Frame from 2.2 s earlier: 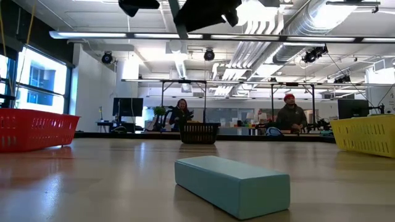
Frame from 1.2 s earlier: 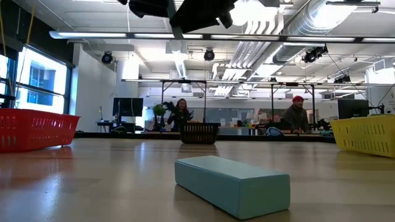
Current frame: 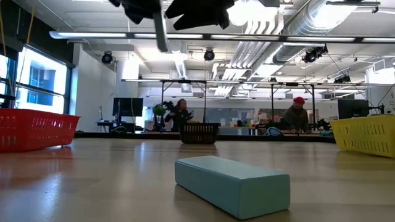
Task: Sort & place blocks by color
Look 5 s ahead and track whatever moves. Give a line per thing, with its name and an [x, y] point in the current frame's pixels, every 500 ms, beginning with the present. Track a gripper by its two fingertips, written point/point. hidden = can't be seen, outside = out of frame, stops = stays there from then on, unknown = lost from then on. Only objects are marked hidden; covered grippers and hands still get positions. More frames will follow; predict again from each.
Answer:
flat teal block: [160, 26] [93, 58] [32, 71] [20, 85] hidden hidden hidden hidden hidden hidden hidden
robot's left gripper: [164, 20]/[162, 16] [103, 54]/[101, 49] [45, 70]/[41, 68] [41, 82]/[36, 81] [43, 83]/[36, 80] [55, 74]/[47, 71] [93, 64]/[86, 58] [96, 62]/[89, 56] [95, 62]/[94, 54] [107, 46]/[106, 33] [105, 39]/[104, 22]
robot's right gripper: [167, 18]/[175, 28] [171, 24]/[179, 34] [173, 26]/[181, 37] [173, 27]/[181, 37] [181, 35]/[189, 46] [198, 37]/[207, 50] [280, 52]/[284, 68] outside outside outside outside

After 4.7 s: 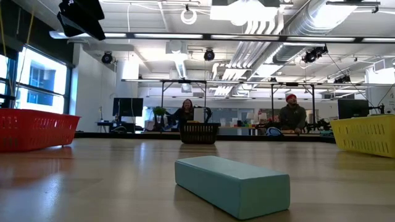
green block: hidden hidden hidden hidden hidden [377, 74] [378, 81] [380, 89] [385, 105] hidden hidden
robot's left gripper: [107, 41]/[107, 26] [104, 39]/[102, 21] [104, 39]/[102, 21] [106, 38]/[100, 22] [102, 30]/[92, 16] [77, 16]/outside [71, 32]/[49, 16] [60, 31]/[34, 12] [59, 31]/[34, 12] [54, 29]/[26, 8] [54, 29]/[26, 8]
robot's right gripper: outside outside outside outside outside [378, 78]/[386, 75] [343, 73]/[348, 70] [382, 88]/[389, 85] [393, 115]/outside [389, 110]/outside outside

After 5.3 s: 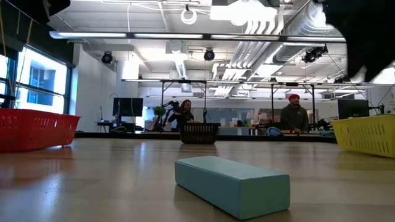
robot's right gripper: [353, 81]/[369, 84] outside/[281, 12] outside outside [248, 35]/[264, 54] [235, 27]/[254, 50] outside outside outside outside outside/[219, 45]

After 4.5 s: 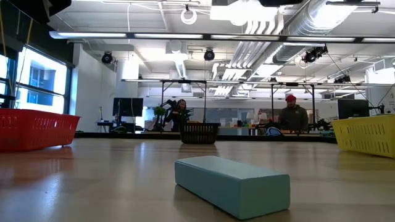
teal rectangular block: [233, 184] [233, 184] [233, 184] [235, 184] [244, 183] [262, 181] [292, 177] [322, 170] [242, 96] [175, 38] [145, 1]
robot's left gripper: [54, 29]/[27, 9] [59, 27]/[33, 6] [62, 26]/[39, 6] [63, 26]/[40, 6] [65, 26]/[44, 7] [65, 27]/[44, 7] [66, 27]/[44, 7] [66, 26]/[43, 7] [65, 26]/[43, 7] [69, 20]/outside outside
robot's right gripper: outside outside/[217, 46] [179, 59]/[217, 96] [187, 137]/[225, 157] [185, 170]/[225, 183] [218, 181]/[252, 185] [284, 200]/[303, 197] [263, 163]/[278, 162] [212, 82]/[225, 88] [157, 23]/[170, 32] outside

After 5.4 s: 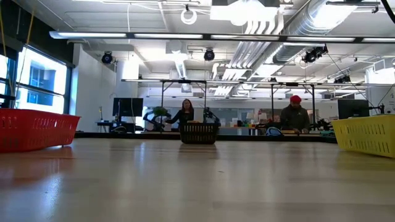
teal rectangular block: hidden hidden hidden hidden hidden [25, 31] [24, 67] [22, 103] hidden hidden hidden
robot's left gripper: outside outside outside outside outside [49, 56]/[38, 52] [43, 76]/[37, 77] [31, 103]/[21, 104] [49, 97]/[35, 98] [81, 42]/[66, 28] [77, 33]/[57, 13]
robot's right gripper: outside outside outside outside outside outside outside outside outside [193, 9]/[206, 10] [211, 30]/[220, 28]

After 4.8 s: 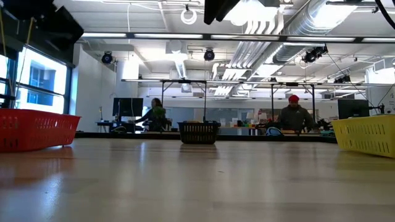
robot's left gripper: [79, 34]/[61, 16] [68, 32]/[41, 13] [58, 23]/[26, 5] [68, 26]/[44, 12] [80, 34]/[63, 23] stops
robot's right gripper: [208, 23]/[219, 21] [216, 12]/[224, 13] outside [291, 20]/[297, 31] outside/[298, 19] [318, 32]/[308, 50] [320, 49]/[311, 63] [316, 54]/[309, 65] stops

